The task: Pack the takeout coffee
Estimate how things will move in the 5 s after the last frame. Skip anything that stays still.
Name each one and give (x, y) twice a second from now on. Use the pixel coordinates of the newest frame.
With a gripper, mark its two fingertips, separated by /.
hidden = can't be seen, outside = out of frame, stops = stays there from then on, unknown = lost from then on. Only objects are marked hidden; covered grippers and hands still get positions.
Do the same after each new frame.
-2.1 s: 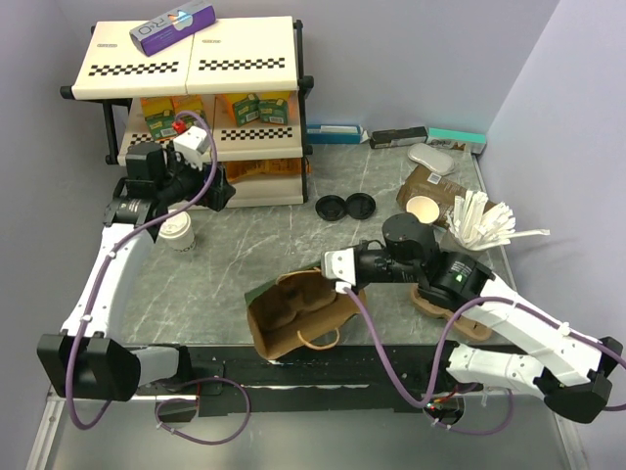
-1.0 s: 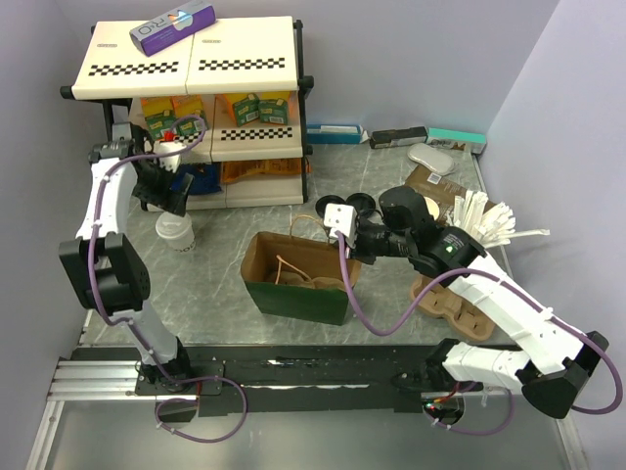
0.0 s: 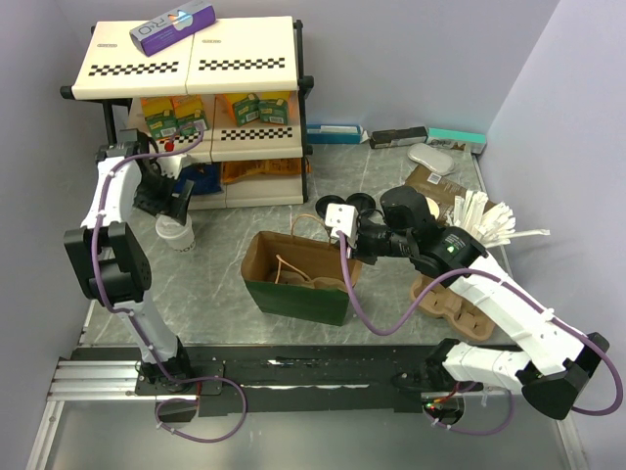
white lidded coffee cup: (177, 232) (177, 232) (177, 232) (177, 232) (177, 232) (177, 232) (177, 232) (177, 232) (191, 216) (206, 199) (230, 186)
green paper bag: (299, 277) (299, 277) (299, 277) (299, 277) (299, 277) (299, 277) (299, 277) (299, 277) (305, 264) (312, 250) (317, 238)
brown pulp cup carrier: (305, 289) (305, 289) (305, 289) (305, 289) (305, 289) (305, 289) (305, 289) (305, 289) (314, 274) (323, 259) (330, 247)
robot's left gripper: (158, 215)/(185, 223) (161, 217)/(186, 224) (161, 217)/(188, 224) (160, 215)/(187, 224) (159, 217)/(187, 226) (161, 217)/(186, 225) (162, 217)/(187, 226) (162, 218)/(188, 227) (164, 219)/(187, 226) (171, 224)/(192, 235) (195, 168)/(213, 199)
robot's right gripper: (336, 245)/(336, 245) (336, 245)/(336, 245) (336, 244)/(336, 244) (336, 244)/(336, 244) (336, 244)/(336, 244) (336, 244)/(336, 244) (336, 244)/(336, 244) (336, 244)/(336, 244) (336, 244)/(336, 244) (341, 228)/(341, 228) (350, 208)/(350, 208)

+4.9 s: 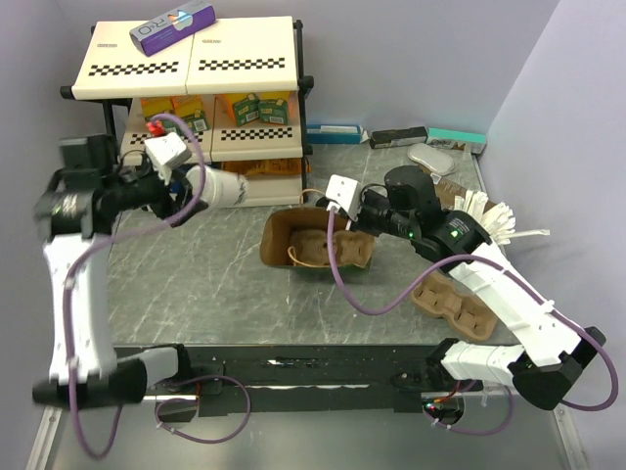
white lidded coffee cup: (217, 187) (257, 187) (279, 200) (291, 212) hidden hidden hidden hidden (315, 245) (315, 246) hidden
green paper bag: (317, 240) (316, 237) (316, 240) (315, 236) (318, 232) (316, 241) (310, 246) (304, 249) (300, 251) stops
robot's left gripper: (189, 178)/(208, 203) (232, 177)/(241, 210) (248, 182)/(255, 216) (274, 193)/(275, 226) (299, 203)/(291, 236) (303, 226)/(292, 256) (297, 232)/(286, 261) (301, 230)/(290, 259) stops
robot's right gripper: (348, 209)/(348, 209) (350, 207)/(350, 207) (349, 208)/(349, 208) (347, 206)/(347, 206) (346, 202)/(346, 202) (343, 215)/(343, 215) (339, 224)/(339, 224) (332, 225)/(332, 225) stops

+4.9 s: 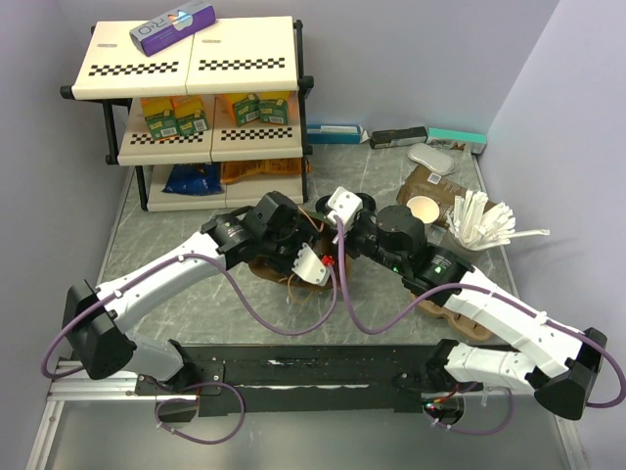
white lidded coffee cup: hidden (300, 235) (289, 224) (290, 225) (305, 239) (313, 246) hidden hidden hidden (314, 237) (317, 237)
green paper bag: (301, 249) (296, 241) (298, 235) (297, 236) (293, 244) (294, 247) (297, 250) (300, 249) (300, 247) (301, 245) (304, 243)
robot's left gripper: (307, 232)/(295, 258) (281, 220)/(272, 249) (265, 214)/(257, 242) (273, 199)/(265, 227) (292, 226)/(281, 254) (305, 230)/(293, 256) (310, 231)/(299, 257) (310, 232)/(301, 258) (302, 228)/(296, 255) (310, 229)/(302, 255) (314, 229)/(307, 256)
robot's right gripper: (329, 224)/(329, 224) (333, 220)/(333, 220) (328, 225)/(328, 225) (328, 226)/(328, 226) (326, 223)/(326, 223) (324, 224)/(324, 224) (321, 222)/(321, 222) (317, 219)/(317, 219) (322, 215)/(322, 215) (318, 220)/(318, 220) (325, 212)/(325, 212)

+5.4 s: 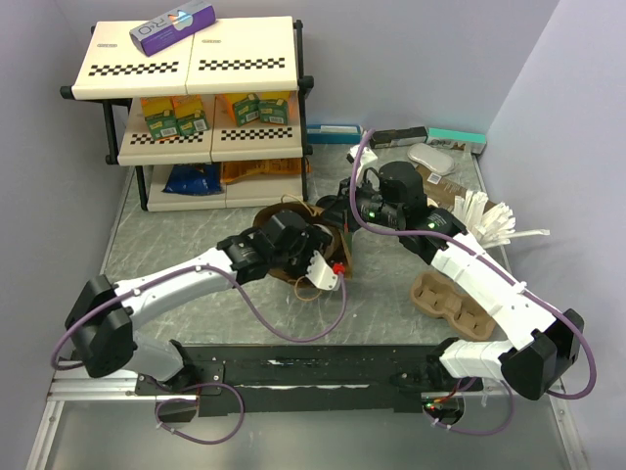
green paper bag: (304, 243) (307, 241) (313, 241) (313, 239) (312, 241) (310, 240) (316, 237) (315, 232) (311, 228) (307, 225) (306, 223)
robot's left gripper: (319, 232)/(310, 257) (325, 224)/(317, 249) (324, 219)/(317, 244) (327, 215)/(319, 240) (323, 218)/(313, 243) (318, 226)/(306, 251) (321, 222)/(308, 246) (319, 217)/(307, 241) (313, 216)/(300, 239) stops
robot's right gripper: (322, 214)/(322, 214) (321, 215)/(321, 215) (323, 212)/(323, 212) (327, 211)/(327, 211) (327, 208)/(327, 208) (324, 207)/(328, 206) (322, 183)/(337, 179) (345, 172)/(364, 167) (354, 209)/(369, 206) (346, 230)/(360, 229) (341, 235)/(356, 234)

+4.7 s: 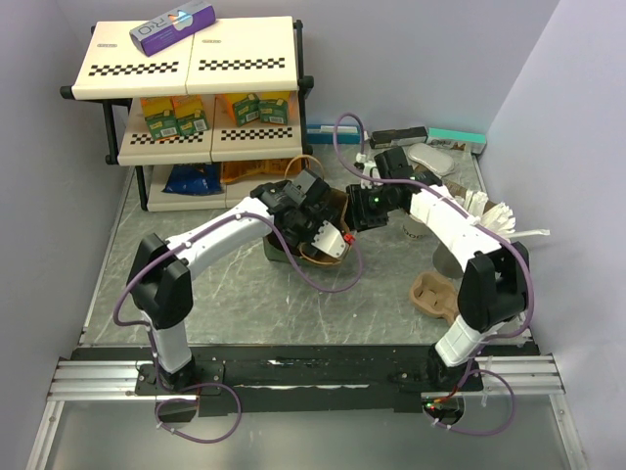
green paper bag: (306, 224) (306, 222) (302, 218) (298, 214) (294, 209) (295, 211) (298, 217) (297, 218) (296, 219) (296, 225) (299, 231)
robot's left gripper: (315, 214)/(302, 237) (314, 212)/(302, 235) (303, 199)/(296, 225) (289, 190)/(285, 218) (278, 184)/(276, 213) (277, 176)/(281, 204) (276, 183)/(281, 211) (274, 185)/(280, 213) (275, 186)/(281, 213) (273, 192)/(278, 220) (270, 193)/(275, 222)
robot's right gripper: (343, 231)/(357, 230) (341, 234)/(356, 234) (339, 234)/(354, 233) (340, 231)/(355, 230) (345, 211)/(358, 200) (310, 240)/(316, 221) (276, 238)/(282, 222) (281, 232)/(287, 216) (273, 231)/(280, 212) (282, 213)/(282, 213) (301, 202)/(301, 202)

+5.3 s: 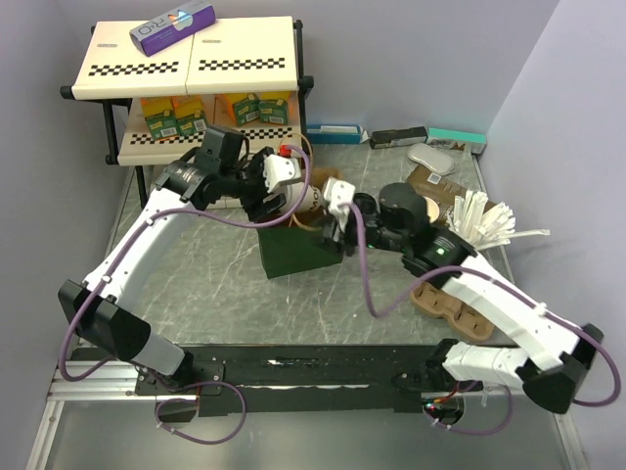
white lidded coffee cup: (297, 197) (300, 200) (299, 199) (298, 196) (296, 194) (297, 195) (298, 193) (300, 191) (294, 194) (286, 209) (291, 223)
green paper bag: (299, 226) (301, 225) (301, 225) (301, 225) (302, 224) (303, 222) (304, 220) (304, 220) (306, 213) (299, 221) (302, 231)
robot's left gripper: (273, 182)/(280, 210) (276, 188)/(282, 214) (278, 187)/(285, 214) (277, 184)/(284, 211) (271, 181)/(280, 208) (272, 184)/(280, 210) (273, 181)/(281, 207) (276, 178)/(283, 204) (268, 180)/(276, 206) (264, 188)/(272, 214) (272, 226)/(269, 256)
robot's right gripper: (307, 240)/(312, 223) (335, 157)/(352, 132) (315, 184)/(326, 160) (318, 178)/(329, 153) (308, 223)/(314, 200) (323, 240)/(325, 209) (334, 205)/(343, 179) (319, 183)/(329, 159) (321, 179)/(321, 179) (314, 203)/(314, 203) (323, 199)/(323, 199)

